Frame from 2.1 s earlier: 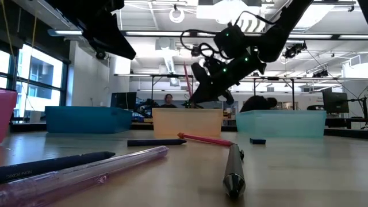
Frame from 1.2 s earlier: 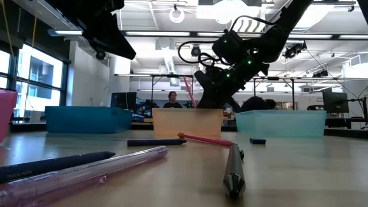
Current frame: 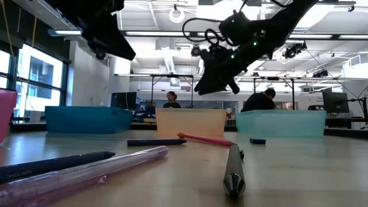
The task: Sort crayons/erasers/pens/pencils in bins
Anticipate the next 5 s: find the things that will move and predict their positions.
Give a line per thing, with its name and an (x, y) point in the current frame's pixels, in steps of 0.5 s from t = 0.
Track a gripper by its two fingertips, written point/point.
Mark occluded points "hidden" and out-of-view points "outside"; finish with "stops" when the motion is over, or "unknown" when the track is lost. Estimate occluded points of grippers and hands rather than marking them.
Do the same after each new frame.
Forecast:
dark blue crayon: (156, 142) (156, 142) (156, 142) (156, 142) (156, 142) (156, 142) (156, 142) (156, 142) (153, 137) (149, 132) (137, 111)
robot's left gripper: (134, 59)/(136, 56) (144, 46)/(146, 38) (160, 41)/(162, 32) (163, 86)/(165, 79) (156, 117)/(159, 115) (158, 118)/(160, 116) (157, 134)/(160, 135) (154, 147)/(157, 149) (150, 150)/(150, 150) (150, 147)/(150, 147) (145, 118)/(145, 118)
robot's right gripper: (195, 91)/(198, 94) (208, 84)/(211, 86) (223, 77)/(226, 79) (228, 80)/(231, 82) stops

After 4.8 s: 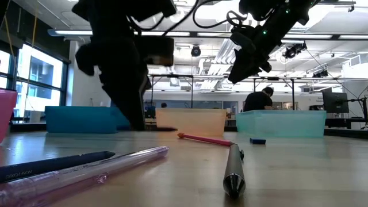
dark blue crayon: (147, 129) (121, 84) (71, 60) (2, 65) hidden hidden hidden hidden hidden hidden hidden
robot's left gripper: (146, 131)/(146, 131) (136, 89)/(136, 89) (63, 50)/(62, 50) outside outside outside outside (53, 53)/(51, 51) (80, 61)/(81, 60) (93, 93)/(93, 91) (118, 88)/(118, 87)
robot's right gripper: (229, 81)/(232, 83) (230, 82)/(233, 83) (230, 81)/(233, 83) (229, 81)/(232, 83) (229, 80)/(232, 82) (229, 78)/(231, 80) (228, 74)/(230, 76) (228, 70)/(230, 72) (230, 72)/(234, 76) (231, 69)/(236, 77) (220, 43)/(225, 54)

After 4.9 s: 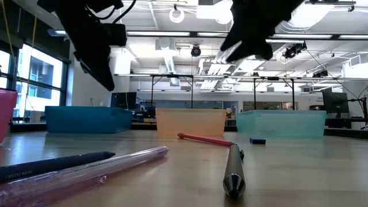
small blue eraser: (258, 141) (258, 141) (258, 141) (258, 141) (258, 141) (260, 141) (263, 141) (260, 132) (259, 116) (263, 92) (265, 73)
robot's left gripper: (113, 90)/(114, 88) (121, 87)/(121, 85) (123, 85)/(123, 84) (125, 84)/(125, 83) (126, 84)/(126, 83) (126, 84)/(126, 83) (126, 84)/(126, 83) (126, 84)/(126, 83) (125, 84)/(125, 83) stops
robot's right gripper: (222, 52)/(227, 62) (238, 64)/(248, 72) (252, 90)/(268, 95) (245, 120)/(263, 124) (248, 134)/(267, 136) (251, 144)/(269, 145) (265, 146)/(271, 146) (264, 144)/(269, 144) (247, 109)/(251, 109) (251, 74)/(254, 74) (266, 77)/(269, 77)

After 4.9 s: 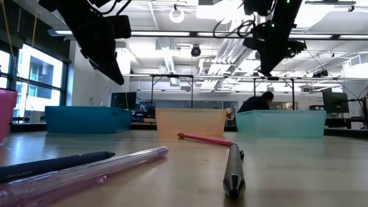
robot's left gripper: (124, 84)/(124, 82) (123, 83)/(123, 82) (123, 83)/(123, 81) (124, 83)/(124, 81) (124, 83)/(124, 81) (125, 82)/(126, 81) (140, 70)/(140, 70) (154, 55)/(153, 54) (158, 48)/(158, 47) (173, 38)/(172, 36) (179, 87)/(173, 87)
robot's right gripper: (263, 73)/(266, 73) (276, 106)/(278, 106) (275, 115)/(278, 116) (276, 122)/(279, 122) (274, 121)/(281, 122) (268, 104)/(276, 105) (263, 85)/(270, 88) (262, 81)/(268, 84) stops

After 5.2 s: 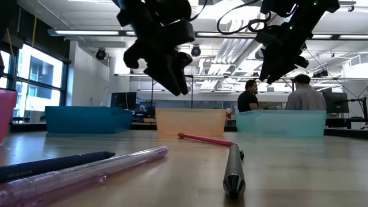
pink pencil with orange eraser cap: (206, 140) (206, 140) (206, 140) (206, 140) (212, 139) (220, 138) (222, 138) (226, 118) (229, 89) (196, 85) (184, 92)
robot's left gripper: (186, 93)/(179, 95) (190, 113)/(183, 115) (188, 119)/(182, 123) (185, 132)/(179, 136) (182, 139)/(175, 142) (177, 142)/(175, 143) (178, 140)/(177, 141) (182, 125)/(181, 125) (187, 101)/(187, 101) (173, 84)/(174, 84) (162, 96)/(163, 96)

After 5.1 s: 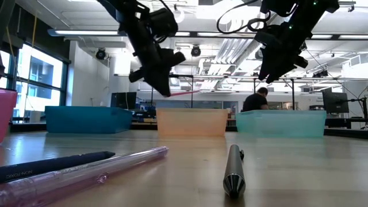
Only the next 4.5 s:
robot's left gripper: (166, 95)/(166, 94) (167, 96)/(169, 95) (169, 94)/(173, 93) (165, 66)/(168, 64) (145, 56)/(145, 52) (103, 62)/(100, 56) (82, 62)/(77, 57) (75, 72)/(71, 69) (83, 74)/(80, 71) (85, 74)/(83, 72)
robot's right gripper: (260, 80)/(267, 83) (260, 80)/(267, 83) (260, 80)/(267, 83) (248, 66)/(253, 71) (239, 41)/(240, 49) (229, 31)/(228, 40) (235, 48)/(226, 52) (233, 68)/(215, 67) (237, 84)/(211, 83) (252, 127)/(222, 123)

